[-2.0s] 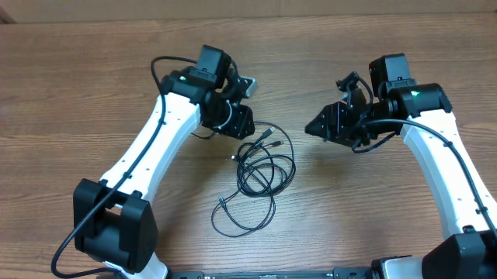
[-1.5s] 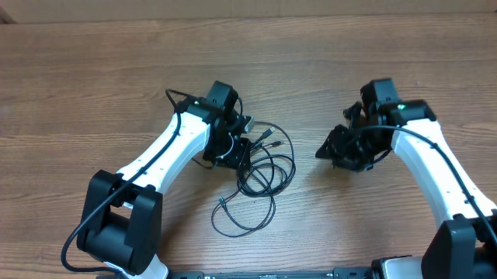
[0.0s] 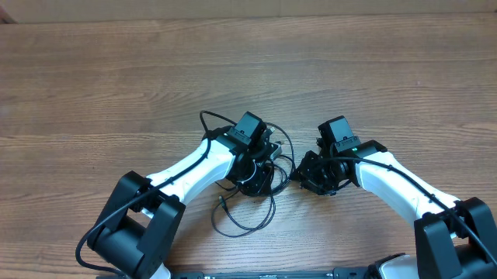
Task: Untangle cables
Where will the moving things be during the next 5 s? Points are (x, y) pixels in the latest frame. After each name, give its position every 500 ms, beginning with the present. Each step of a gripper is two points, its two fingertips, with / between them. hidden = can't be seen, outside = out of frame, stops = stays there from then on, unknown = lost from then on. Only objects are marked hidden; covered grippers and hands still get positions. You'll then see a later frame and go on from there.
tangled black cables: (260, 177) (260, 177) (260, 177) (260, 177) (260, 177) (262, 175) (264, 166) (265, 167) (262, 167) (264, 170) (267, 171)
robot's left gripper: (261, 187)/(268, 190) (258, 190)/(265, 193) (258, 191)/(265, 194) (258, 191)/(265, 194) (261, 192)/(263, 193) (268, 181)/(268, 181) (279, 155)/(279, 155) (250, 102)/(250, 102) (227, 123)/(239, 126) (237, 143)/(249, 145) (239, 163)/(251, 164)
robot's right gripper: (292, 179)/(300, 185) (288, 179)/(296, 185) (286, 180)/(294, 185) (286, 186)/(294, 192) (285, 185)/(293, 191) (281, 184)/(292, 191) (278, 175)/(287, 181) (284, 170)/(292, 176) (263, 172)/(277, 180) (288, 172)/(297, 180) (295, 176)/(305, 183)

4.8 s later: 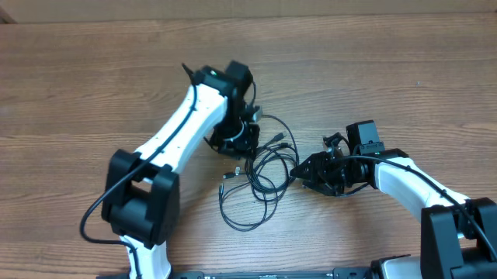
tangled black cables: (265, 171) (270, 170) (276, 169) (276, 164) (272, 158) (269, 151) (268, 149) (267, 147) (266, 146) (269, 154) (273, 165)
robot's left gripper: (240, 158)/(253, 160) (250, 166)/(258, 166) (279, 157)/(279, 157) (266, 139)/(266, 139) (259, 131)/(259, 130) (259, 130)/(260, 130) (260, 130)/(260, 130) (263, 129)/(263, 129) (265, 129)/(265, 129) (268, 146)/(268, 146) (280, 163)/(281, 163)
robot's right gripper: (293, 175)/(302, 183) (298, 183)/(307, 190) (281, 182)/(288, 187) (275, 169)/(283, 180) (282, 162)/(287, 173) (282, 158)/(286, 167) (282, 152)/(286, 162) (280, 145)/(284, 155) (271, 147)/(276, 156) (269, 140)/(270, 142) (277, 152)/(282, 159)

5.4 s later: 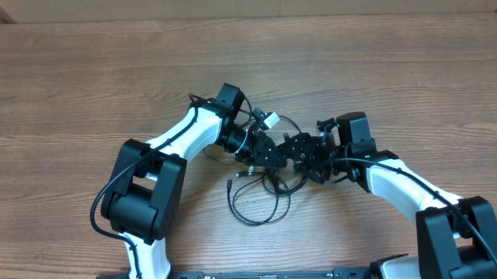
tangled black cables: (276, 174) (272, 172) (272, 167) (272, 164) (271, 162) (259, 157) (257, 160) (249, 160) (246, 160) (245, 160) (249, 160)
robot's left gripper: (281, 165)/(287, 164) (265, 165)/(275, 164) (253, 163)/(263, 165) (268, 163)/(282, 169) (266, 168)/(266, 168) (250, 153)/(250, 153) (247, 161)/(247, 161) (238, 160)/(238, 160) (236, 161)/(237, 161) (228, 155)/(229, 155) (226, 155)/(226, 155)
robot's right gripper: (277, 151)/(293, 167) (275, 154)/(290, 169) (280, 159)/(280, 159) (279, 154)/(279, 154) (276, 154)/(279, 158) (271, 162)/(281, 167) (258, 169)/(272, 169) (240, 164)/(254, 161) (235, 163)/(248, 159) (231, 168)/(240, 165) (231, 165)/(232, 165)

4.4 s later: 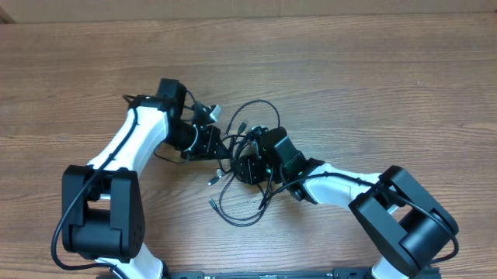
robot's left gripper: (228, 155)/(229, 155) (227, 155)/(227, 155) (213, 148)/(213, 148) (183, 148)/(184, 148) (216, 154)/(217, 154) (226, 159)/(238, 159) (197, 159)/(230, 155) (182, 158)/(215, 148) (204, 142)/(225, 136) (190, 149)/(219, 141) (194, 151)/(227, 146)
robot's right gripper: (233, 167)/(243, 163) (232, 167)/(233, 167) (255, 167)/(255, 167) (293, 169)/(296, 170) (269, 168)/(298, 169) (273, 159)/(306, 154) (260, 149)/(293, 142) (262, 155)/(294, 148) (257, 147)/(288, 138) (265, 153)/(297, 144) (258, 161)/(289, 151)

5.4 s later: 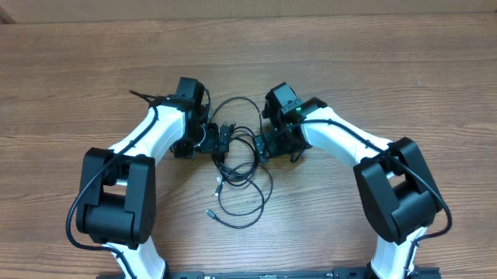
tangled black cables: (238, 161) (238, 161) (240, 158) (247, 147) (254, 143) (283, 145) (295, 149) stops
robot's left gripper: (194, 153)/(227, 148) (191, 150)/(224, 146) (183, 145)/(216, 142) (157, 151)/(189, 139) (140, 158)/(170, 141) (104, 170)/(130, 146) (120, 167)/(142, 148) (228, 150)/(243, 150) (300, 155)/(305, 159) (299, 157)/(304, 162) (295, 161)/(300, 167)
robot's right gripper: (259, 155)/(290, 146) (259, 156)/(292, 147) (267, 160)/(301, 151) (303, 151)/(338, 156) (328, 148)/(360, 161) (362, 149)/(397, 162) (336, 146)/(366, 160) (344, 146)/(352, 151) (338, 153)/(348, 161) (334, 159)/(346, 169) (333, 158)/(347, 169)

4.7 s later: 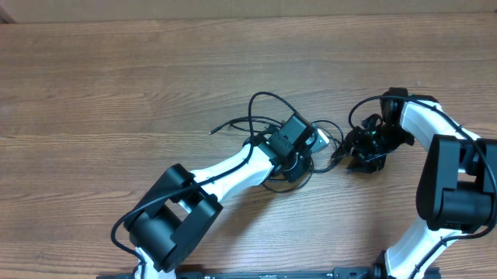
tangled black cables: (291, 150) (291, 148) (289, 146) (287, 143) (284, 142) (278, 141) (265, 137) (253, 133) (232, 131) (257, 138) (263, 120)
robot's left gripper: (298, 158)/(303, 164) (294, 159)/(297, 163) (288, 154)/(293, 160) (291, 154)/(292, 155) (286, 156)/(287, 156) (281, 147)/(282, 147) (264, 139)/(264, 139) (239, 138)/(239, 138) (211, 147)/(211, 147) (251, 146)/(251, 146) (260, 105)/(260, 105)
robot's right gripper: (333, 158)/(346, 169) (331, 158)/(345, 170) (315, 161)/(333, 172) (315, 159)/(333, 171) (310, 155)/(329, 167) (304, 146)/(318, 159) (296, 154)/(297, 154) (282, 143)/(290, 150) (290, 151)/(302, 158) (283, 155)/(286, 156) (277, 143)/(284, 148)

